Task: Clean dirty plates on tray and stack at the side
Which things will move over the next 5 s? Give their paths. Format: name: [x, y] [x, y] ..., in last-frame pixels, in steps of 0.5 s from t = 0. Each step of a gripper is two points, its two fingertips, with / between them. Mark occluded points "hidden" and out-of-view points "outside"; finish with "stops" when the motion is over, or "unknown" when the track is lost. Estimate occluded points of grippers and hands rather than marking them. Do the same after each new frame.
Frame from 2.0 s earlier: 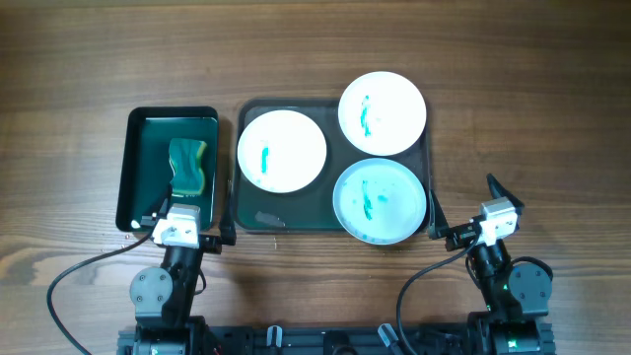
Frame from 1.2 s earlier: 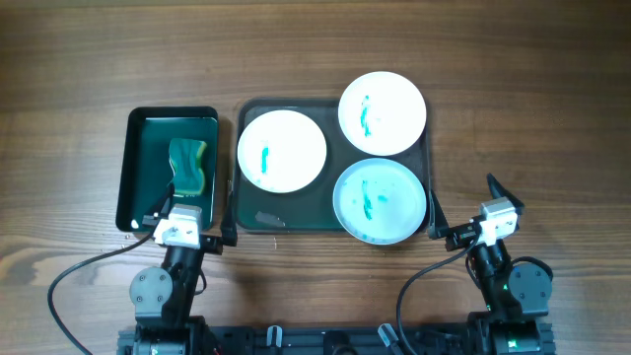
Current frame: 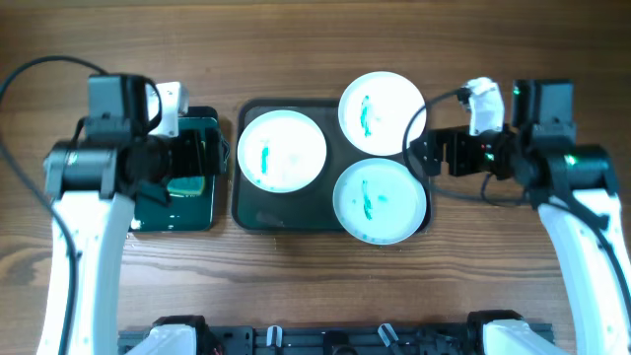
green and yellow sponge: [187, 167] [187, 167] [187, 167] [187, 167] [187, 167] [187, 167] [187, 168] [192, 163] [204, 149] [267, 164] [284, 160]
robot's left gripper: [171, 152]/[224, 149] [180, 156]/[230, 149] [166, 152]/[217, 139] [156, 151]/[208, 138] [165, 166]/[196, 159] [176, 158]/[198, 158] [175, 167]/[206, 167] [193, 166]/[194, 166] [195, 148]/[195, 148] [268, 158]/[268, 158] [298, 161]/[298, 161]
robot's right gripper: [412, 146]/[457, 137] [328, 132]/[349, 131] [315, 151]/[328, 150] [322, 149]/[323, 149] [322, 149]/[322, 149] [322, 148]/[322, 148] [322, 148]/[322, 148] [321, 148]/[322, 148] [322, 148]/[322, 148] [325, 157]/[325, 157] [324, 157]/[325, 157]

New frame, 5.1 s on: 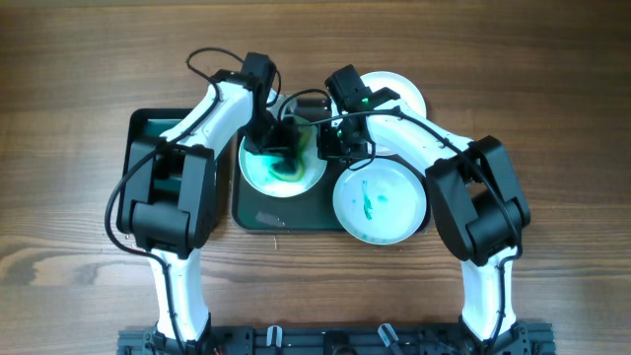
green and yellow sponge: [288, 159] [286, 170] [256, 158] [214, 146] [183, 139] [190, 138] [225, 136] [251, 134] stops
white plate: [282, 156] [282, 156] [282, 156] [284, 150] [294, 120] [317, 101] [379, 116] [486, 148] [479, 160] stops
pale blue-white plate: [380, 201] [380, 201] [380, 201] [380, 201] [380, 201] [380, 201] [380, 201] [380, 201] [380, 201] [373, 198] [341, 184]
robot's left gripper: [290, 155]/[291, 155] [288, 166]/[289, 166] [254, 149]/[254, 149] [188, 123]/[188, 123] [176, 123]/[177, 123] [177, 124]/[177, 123] [230, 119]/[230, 119] [249, 117]/[249, 117] stops
robot's right gripper: [324, 157]/[324, 157] [324, 157]/[324, 157] [324, 157]/[324, 157] [328, 162]/[328, 162] [338, 121]/[338, 121] [330, 114]/[330, 114] [449, 104]/[449, 104] [525, 174]/[525, 174] [463, 185]/[478, 195] [421, 203]/[431, 205] [389, 191]/[389, 191]

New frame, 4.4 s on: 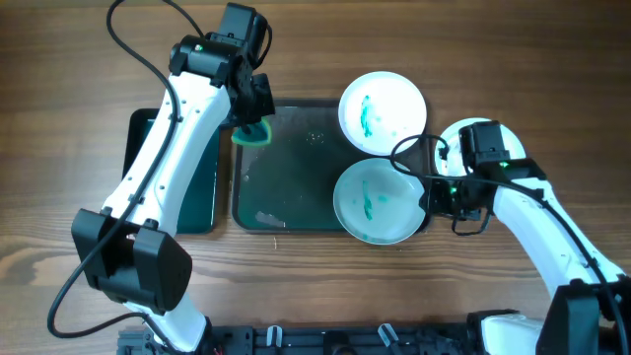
green and yellow sponge: [252, 131] [252, 133] [252, 135] [269, 155] [298, 182] [272, 176] [315, 173] [316, 191] [288, 170] [252, 138] [250, 136]
pale blue-white plate: [380, 201] [348, 187] [316, 172] [303, 174] [301, 178] [294, 175] [298, 177] [294, 181] [295, 179] [297, 177] [348, 160]
robot's left gripper: [250, 114]/[250, 114] [249, 116]/[250, 116] [249, 117]/[249, 117] [265, 136]/[265, 136] [300, 178]/[300, 178] [261, 169]/[261, 169] [313, 171]/[313, 171] [281, 182]/[281, 182] [279, 174]/[279, 174] [250, 122]/[250, 122] [247, 120]/[247, 120]
robot's right gripper: [422, 203]/[433, 206] [409, 207]/[409, 207] [349, 177]/[352, 178] [344, 175]/[344, 175] [343, 177]/[343, 177] [337, 176]/[337, 176] [340, 177]/[340, 177] [337, 176]/[338, 176] [337, 175]/[337, 176] [338, 178]/[338, 178] [398, 157]/[398, 157]

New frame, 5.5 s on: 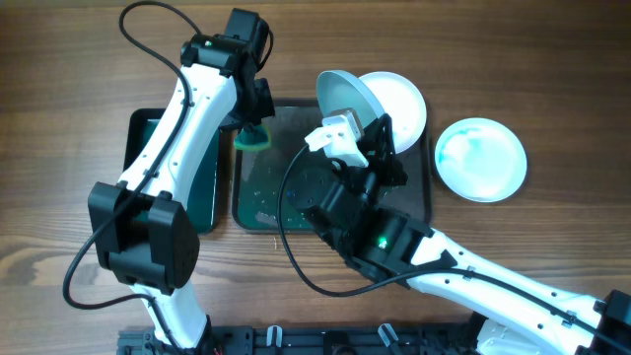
green and yellow sponge: [252, 137] [252, 137] [256, 136] [259, 135] [260, 134] [260, 134] [269, 142] [279, 152] [290, 163] [318, 173] [320, 171]
pale blue-white plate: [351, 111] [326, 159] [390, 159] [454, 160] [481, 159] stops
white plate: [382, 113] [382, 113] [382, 113] [382, 113] [379, 128] [375, 151] [357, 157] [336, 159] [315, 161] stops
robot's left gripper: [249, 120]/[249, 120] [249, 120]/[249, 120] [254, 119]/[254, 119] [254, 118]/[255, 118] [258, 118]/[258, 118] [258, 118]/[258, 118] [258, 118]/[258, 118] [260, 119]/[260, 119] [289, 152]/[289, 152] [341, 173]/[341, 173] [288, 157]/[288, 157]
robot's right gripper: [386, 116]/[386, 116] [380, 145]/[381, 145] [530, 179]/[530, 179] [442, 99]/[457, 105] [406, 138]/[415, 142] [358, 186]/[364, 186] [419, 144]/[427, 145] [393, 160]/[393, 160] [356, 164]/[356, 164] stops

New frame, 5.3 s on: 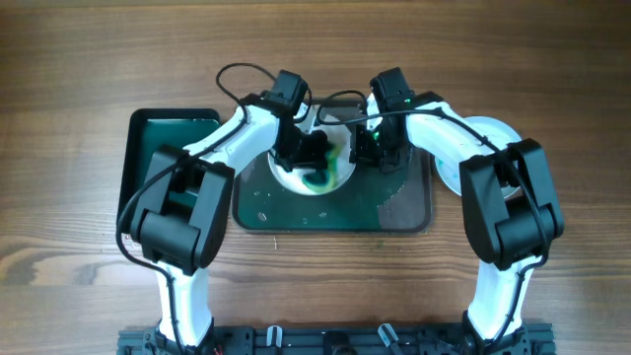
green and yellow sponge: [321, 170] [296, 163] [270, 156] [260, 153] [261, 153] [262, 153] [219, 144] [188, 167] stops
white plate: [312, 155] [330, 147] [349, 138] [361, 125] [385, 118] [463, 144] [480, 158] stops
robot's left gripper: [324, 168]/[324, 168] [265, 171]/[265, 171] [253, 141]/[253, 140] [255, 138]/[255, 137] [255, 138]/[255, 138] [256, 138]/[256, 138] [225, 126]/[225, 126] [176, 173]/[194, 169] [145, 139]/[196, 126] stops
robot's right gripper: [353, 161]/[353, 161] [346, 164]/[347, 164] [380, 147]/[380, 147] [412, 108]/[413, 108] [390, 134]/[390, 134] [546, 149]/[546, 149] [484, 147]/[512, 168] [427, 150]/[466, 159] [471, 123]/[533, 128] [496, 131]/[567, 131] [444, 179]/[502, 164]

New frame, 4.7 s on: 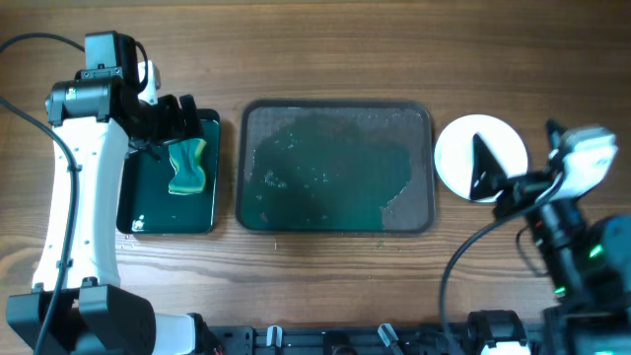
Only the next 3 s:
robot's left gripper: [147, 140]/[198, 126] [147, 140]/[198, 126] [147, 140]/[198, 126] [156, 161]/[212, 165] [178, 187]/[229, 192] stops
robot's right gripper: [476, 135]/[546, 122] [434, 189]/[487, 175] stops

